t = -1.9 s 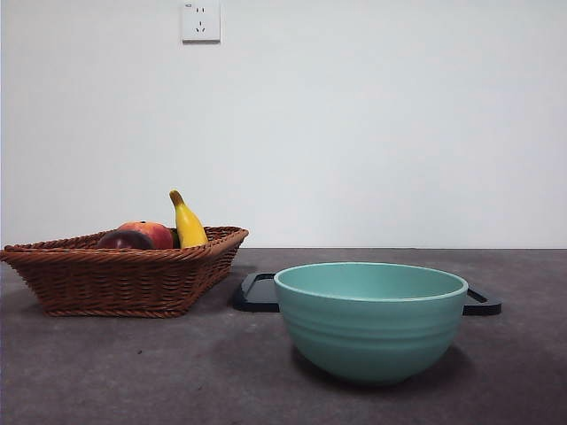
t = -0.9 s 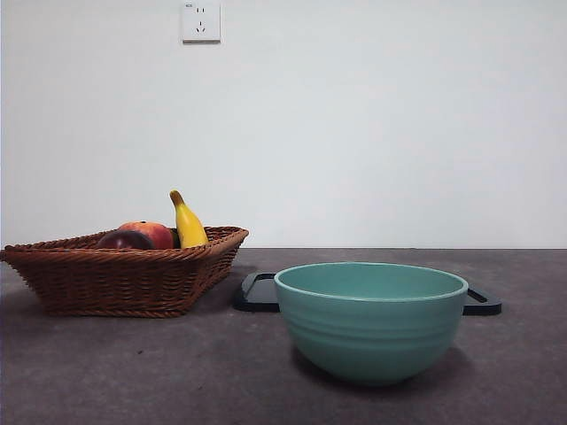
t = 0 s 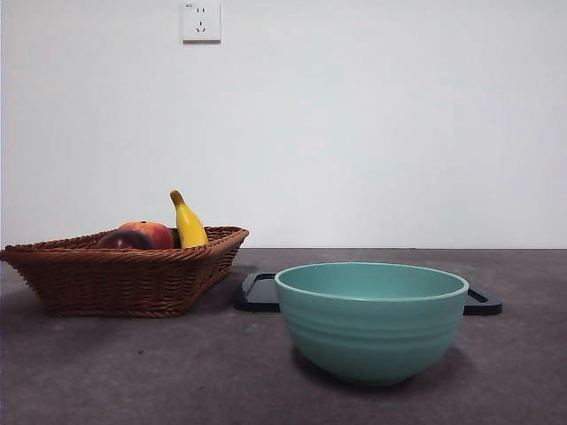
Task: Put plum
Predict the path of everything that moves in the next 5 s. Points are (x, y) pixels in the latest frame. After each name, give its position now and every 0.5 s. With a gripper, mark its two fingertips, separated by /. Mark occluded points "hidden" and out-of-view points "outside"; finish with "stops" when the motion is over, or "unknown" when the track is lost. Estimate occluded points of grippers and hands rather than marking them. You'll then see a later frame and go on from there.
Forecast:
dark red plum: (125, 256) (125, 256) (125, 256) (125, 256) (125, 256) (124, 256) (127, 198) (227, 149) (334, 193) (371, 286) (372, 303)
left gripper: outside outside (1, 73)/(65, 31) (60, 153)/(122, 135) (94, 227)/(154, 224) (97, 255)/(151, 256) (101, 200)/(152, 202) (197, 161)/(254, 146) (302, 206)/(364, 197) (341, 290)/(399, 310) (341, 302)/(403, 328)

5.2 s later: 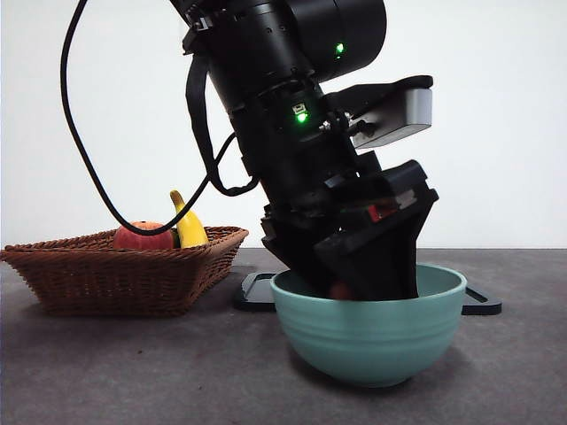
dark red plum: (372, 308) (373, 309) (373, 309) (373, 309) (373, 309) (373, 309) (373, 309) (370, 308) (361, 271) (351, 201) (345, 246)
teal bowl: (369, 321) (372, 322) (372, 322) (372, 322) (372, 322) (372, 322) (372, 322) (370, 321) (361, 283) (350, 210) (346, 254)
left gripper: (341, 306)/(407, 335) (333, 165)/(389, 159) (148, 12)/(200, 1) (87, 114)/(118, 22) stops
right gripper: outside outside outside outside (516, 43)/(559, 71) (417, 216)/(466, 233) (401, 276)/(433, 281) (408, 286)/(420, 286) (402, 255)/(410, 255) (387, 193)/(392, 194) (382, 239)/(387, 239)

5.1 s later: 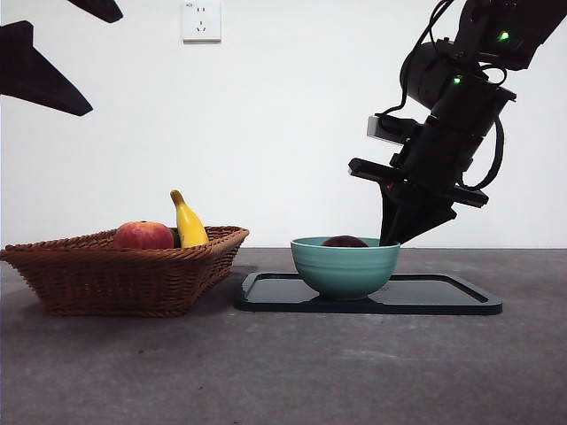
left gripper: (89, 112)/(119, 19) (89, 112)/(119, 19) (90, 112)/(120, 19) (90, 112)/(120, 19) (90, 112)/(120, 19) (140, 79)/(181, 8) (241, 93)/(291, 50) (304, 178)/(355, 158) (319, 239)/(370, 232) (324, 258)/(373, 258) (326, 261)/(369, 261)
right gripper: (380, 252)/(385, 252) (376, 173)/(407, 181) (453, 7)/(488, 20) (513, 0)/(544, 3) (558, 29)/(565, 71) stops

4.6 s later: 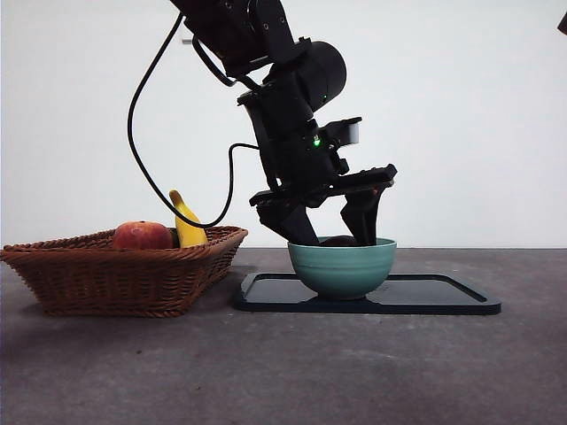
dark red plum: (342, 259) (343, 258) (332, 171) (284, 48) hidden (99, 104) (112, 184) (122, 248) (125, 257) stops
left gripper: (322, 259)/(371, 259) (327, 259)/(368, 259) (313, 173)/(355, 168) (262, 51)/(306, 39) outside (71, 98)/(129, 97) (92, 175)/(141, 178) (105, 242)/(147, 248) (97, 257)/(150, 263) (90, 180)/(147, 180) (69, 89)/(103, 51)
right gripper: (559, 30)/(565, 72) (559, 30)/(565, 72) (559, 30)/(565, 72) (559, 30)/(565, 72) (559, 30)/(565, 72) (561, 25)/(565, 68) (562, 23)/(565, 66) (561, 23)/(565, 66) (557, 20)/(565, 63) (553, 17)/(565, 61) (551, 16)/(565, 60)

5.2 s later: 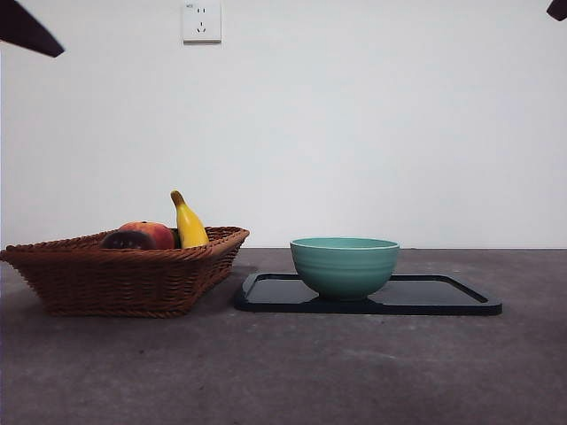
teal bowl: (344, 267) (344, 267) (344, 267) (344, 267) (344, 264) (344, 260) (356, 163) (352, 154) (369, 273) (373, 323) (371, 324)
right gripper: (551, 16)/(565, 59) (550, 16)/(565, 60) (471, 40)/(517, 79) (391, 148)/(433, 166) (381, 220)/(414, 230) (382, 243)/(396, 246) (400, 157)/(407, 159) (400, 138)/(409, 140) (410, 246)/(422, 247) (415, 299)/(427, 298) (397, 289)/(447, 292)

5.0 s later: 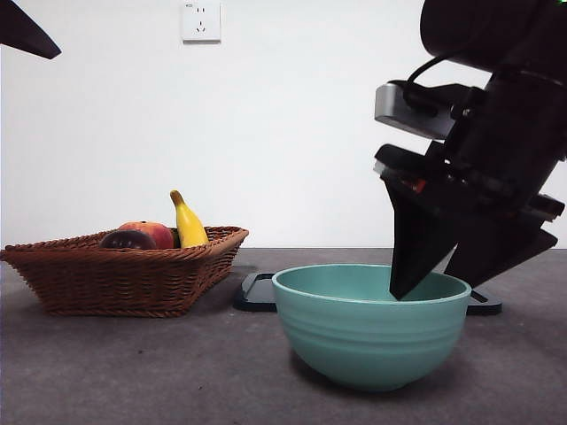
left gripper: (58, 56)/(81, 0) (58, 56)/(81, 0) (58, 56)/(81, 0) (60, 45)/(80, 0) (69, 18)/(76, 7) (69, 18)/(76, 7) (69, 18)/(76, 7) outside outside outside outside
right gripper: (395, 297)/(446, 299) (430, 87)/(474, 117) (482, 2)/(523, 25) (516, 0)/(544, 9) outside outside outside outside outside outside outside

